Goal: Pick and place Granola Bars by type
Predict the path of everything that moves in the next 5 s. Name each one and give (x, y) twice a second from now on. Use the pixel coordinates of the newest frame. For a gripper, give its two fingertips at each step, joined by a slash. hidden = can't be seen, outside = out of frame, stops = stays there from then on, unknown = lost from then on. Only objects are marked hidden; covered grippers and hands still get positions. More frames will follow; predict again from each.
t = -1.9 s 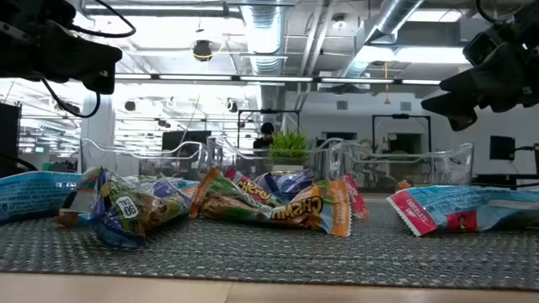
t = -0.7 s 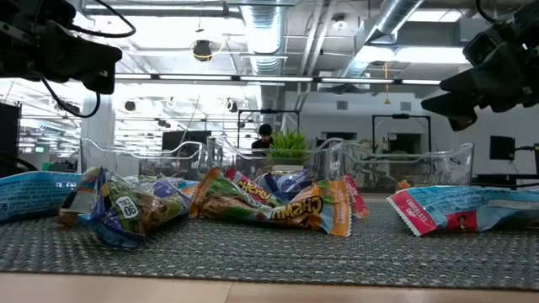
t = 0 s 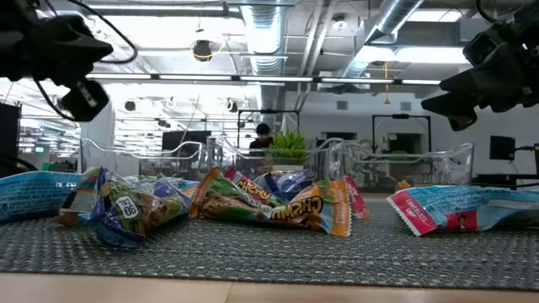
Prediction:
light blue granola bar: (34, 195) (34, 195) (34, 195) (34, 195) (34, 195) (34, 195) (34, 195) (34, 195) (35, 194) (39, 188) (173, 129)
robot's left gripper: (111, 49)/(111, 49) (135, 64)/(135, 64) (140, 46)/(140, 42) (146, 52)/(143, 35) (179, 0)/outside (178, 52)/(185, 40) (100, 130)/(114, 124) (81, 184)/(97, 182) (81, 204)/(92, 204) (78, 200)/(79, 200) (192, 127)/(193, 127)
robot's right gripper: (438, 91)/(421, 107) (438, 91)/(421, 107) (435, 76)/(420, 98) outside/(423, 26) outside/(403, 0) (383, 27)/(380, 56) (395, 80)/(404, 100) (405, 82)/(413, 103) (405, 82)/(413, 103) (405, 82)/(413, 103) (382, 68)/(390, 91)

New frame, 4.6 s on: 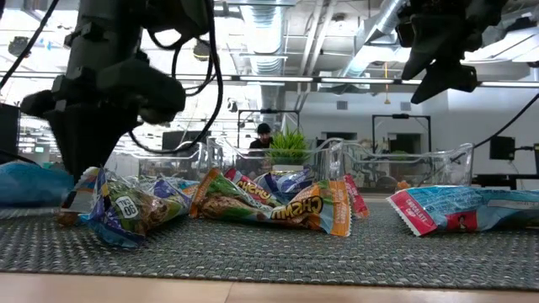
light blue granola bar: (40, 186) (206, 114) (244, 105) (263, 144) hidden hidden hidden hidden hidden hidden hidden
dark blue granola bar: (280, 187) (280, 187) (280, 187) (280, 187) (280, 187) (280, 187) (280, 187) (301, 192) (302, 189) (298, 119) (281, 117)
purple 90-calorie granola bar: (136, 208) (136, 208) (136, 208) (136, 208) (136, 208) (136, 208) (136, 208) (165, 208) stops
blue and red chocolate chip bar: (473, 210) (473, 210) (473, 210) (473, 210) (473, 210) (473, 210) (473, 210) (487, 210) stops
red Chewy granola bar: (295, 195) (295, 195) (295, 195) (295, 195) (295, 195) (295, 195) (295, 195) (318, 195) stops
orange Chewy granola bar: (270, 205) (270, 205) (270, 205) (270, 205) (270, 205) (270, 205) (270, 205) (292, 206) stops
robot's left gripper: (83, 190)/(84, 190) (222, 109)/(223, 109) (258, 89)/(259, 89) (256, 100)/(262, 98) (269, 95)/(274, 91) (272, 71)/(264, 67) (264, 165)/(249, 164) (297, 192)/(286, 197) (289, 195)/(289, 195) (294, 116)/(294, 116) (277, 109)/(277, 109)
robot's right gripper: (404, 82)/(412, 102) (379, 67)/(386, 89) (360, 71)/(373, 80) (360, 74)/(373, 83) (360, 74)/(372, 83) (365, 63)/(367, 78) (395, 44)/(386, 65) (412, 46)/(401, 68) (412, 45)/(400, 68) (389, 29)/(383, 50) (366, 36)/(371, 45)

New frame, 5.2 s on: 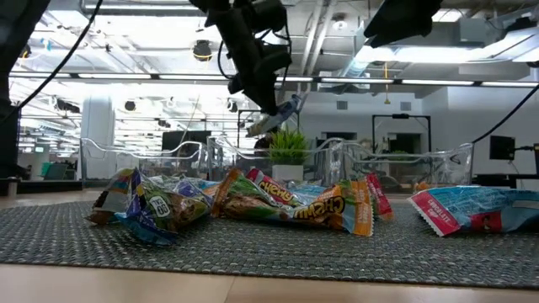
purple 90-calorie granola bar: (165, 208) (165, 208) (165, 208) (165, 208) (165, 208) (165, 208) (165, 208) (179, 191) (233, 121) (262, 80) (262, 92)
orange Chewy granola bar: (292, 206) (292, 206) (292, 206) (292, 206) (292, 206) (292, 206) (292, 206) (302, 207) (328, 209) stops
robot's left gripper: (274, 115)/(275, 115) (269, 118)/(275, 115) (239, 70)/(244, 63) (232, 37)/(246, 27) (208, 112)/(232, 103) (165, 189)/(211, 184) (151, 235)/(200, 234) (180, 223)/(189, 223) (241, 146)/(245, 146) (269, 86)/(271, 85) (259, 101)/(260, 101)
robot's right gripper: (366, 37)/(371, 46) (367, 38)/(372, 47) (379, 46)/(382, 57) (392, 45)/(393, 59) (405, 41)/(402, 56) (403, 40)/(401, 55) (401, 38)/(399, 54) (401, 37)/(398, 53) (401, 36)/(397, 52) outside (370, 10)/(370, 27)

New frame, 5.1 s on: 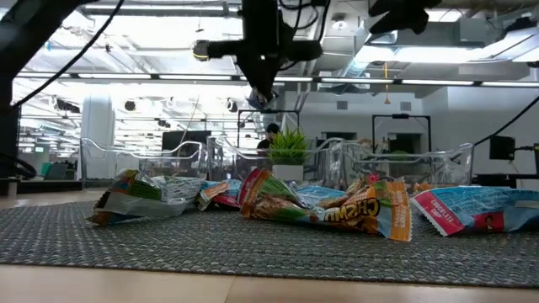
purple 90-calorie granola bar: (261, 96) (278, 141) (291, 178) stops
blue and red chocolate chip bar: (489, 210) (489, 210) (489, 210) (489, 210) (489, 210) (489, 210) (489, 210) (425, 124) (375, 64) (381, 108) (388, 152)
robot's left gripper: (261, 102)/(263, 102) (278, 109)/(284, 109) (280, 102)/(290, 102) (256, 73)/(261, 72) (222, 36)/(225, 31) (205, 12)/(205, 2) (198, 3)/outside (198, 4)/outside outside (242, 10)/(245, 4) (236, 36)/(239, 31)
robot's right gripper: (370, 17)/(370, 32) (373, 33)/(375, 46) (389, 38)/(388, 52) (454, 49)/(439, 68) (516, 107)/(480, 122) outside/(508, 168) outside/(508, 219) (514, 209)/(510, 209) (360, 65)/(361, 68) (379, 104)/(381, 104) (392, 121)/(399, 120)

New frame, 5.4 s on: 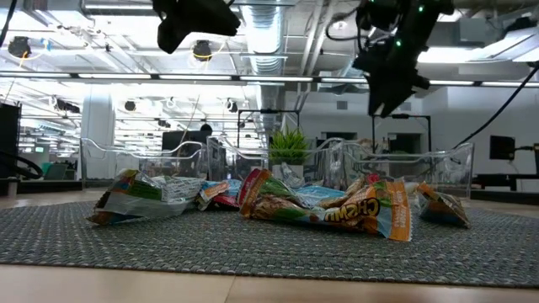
light blue and red granola bar: (315, 196) (315, 196) (315, 196) (316, 196) (316, 197) (304, 173) (325, 118) (348, 127) (369, 154) (390, 181) (394, 187)
robot's left gripper: (238, 32)/(241, 26) (238, 26)/(239, 19) (234, 27)/(235, 19) (229, 32)/(229, 25) (226, 2)/outside (219, 12)/(219, 4) (226, 21)/(228, 16) (231, 19)/(232, 13) (231, 18)/(232, 12) (228, 11)/(229, 3) (219, 23)/(219, 16)
robot's right gripper: (370, 116)/(381, 117) (354, 111)/(364, 119) (315, 144)/(330, 151) (303, 171)/(319, 176) (306, 203)/(321, 205) (301, 192)/(304, 193) (312, 112)/(315, 113) (386, 118)/(388, 117) (385, 122)/(392, 119) (339, 95)/(347, 102) (347, 102)/(342, 117)

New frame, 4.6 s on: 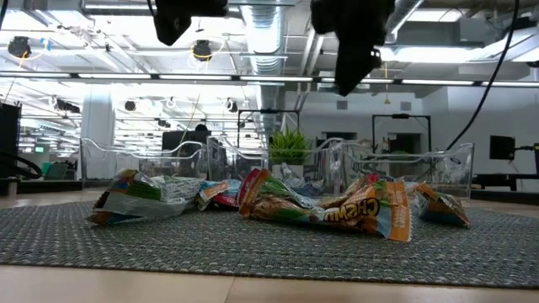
red Chewy granola bar: (313, 196) (313, 196) (314, 197) (312, 183) (305, 147) (297, 110) (364, 101) (385, 133) (386, 183) stops
orange Chewy granola bar: (328, 209) (328, 209) (328, 209) (326, 209) (321, 209) (317, 210) stops
robot's left gripper: (227, 12)/(228, 5) (218, 25)/(218, 18) (217, 25)/(217, 18) (215, 27)/(216, 20) (215, 28)/(215, 21) (219, 26)/(219, 19) outside outside (234, 11)/(235, 4) (228, 70)/(233, 63) (235, 106)/(249, 87)
robot's right gripper: (338, 86)/(343, 95) (352, 136)/(346, 146) (334, 197)/(331, 195) (333, 206)/(331, 206) (317, 193)/(317, 193) (300, 116)/(300, 116) (371, 105)/(371, 105) (390, 112)/(390, 112) (377, 113)/(383, 112) (324, 88)/(330, 92) (367, 71)/(371, 73)

